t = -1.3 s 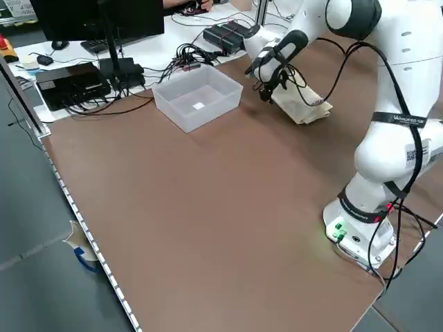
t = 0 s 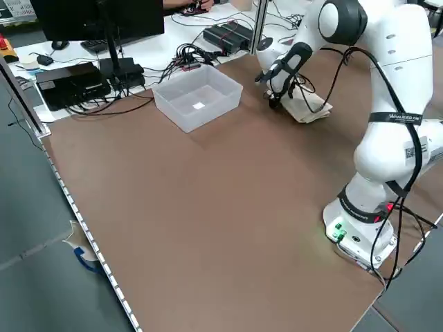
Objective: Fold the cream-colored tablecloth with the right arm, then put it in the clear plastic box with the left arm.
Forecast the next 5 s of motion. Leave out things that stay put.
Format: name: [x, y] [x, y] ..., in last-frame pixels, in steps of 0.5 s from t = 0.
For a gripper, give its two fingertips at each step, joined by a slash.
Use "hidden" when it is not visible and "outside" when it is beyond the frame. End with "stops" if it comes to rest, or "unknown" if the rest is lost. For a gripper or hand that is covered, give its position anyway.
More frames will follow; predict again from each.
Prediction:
cream-colored tablecloth: [302, 102] [300, 99] [298, 97] [294, 94] [280, 87] [262, 86] [240, 88] [218, 90] [208, 88] [202, 87] [196, 85]
black robot gripper: [276, 108]/[291, 98] [277, 100]/[287, 92] [277, 92]/[284, 87] [276, 83]/[279, 80] [266, 69]/[269, 66] [251, 64]/[254, 62] [233, 66]/[236, 65] [215, 67]/[218, 68] [207, 68]/[211, 68] [203, 67]/[206, 68] [198, 67]/[201, 68]

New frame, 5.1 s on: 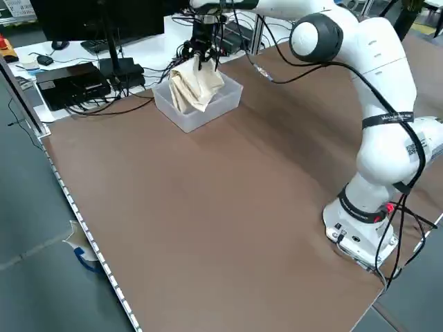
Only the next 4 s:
black robot gripper: [197, 67]/[200, 68] [192, 65]/[201, 68] [187, 63]/[203, 67] [183, 61]/[204, 67] outside outside outside outside [252, 17]/[274, 10]

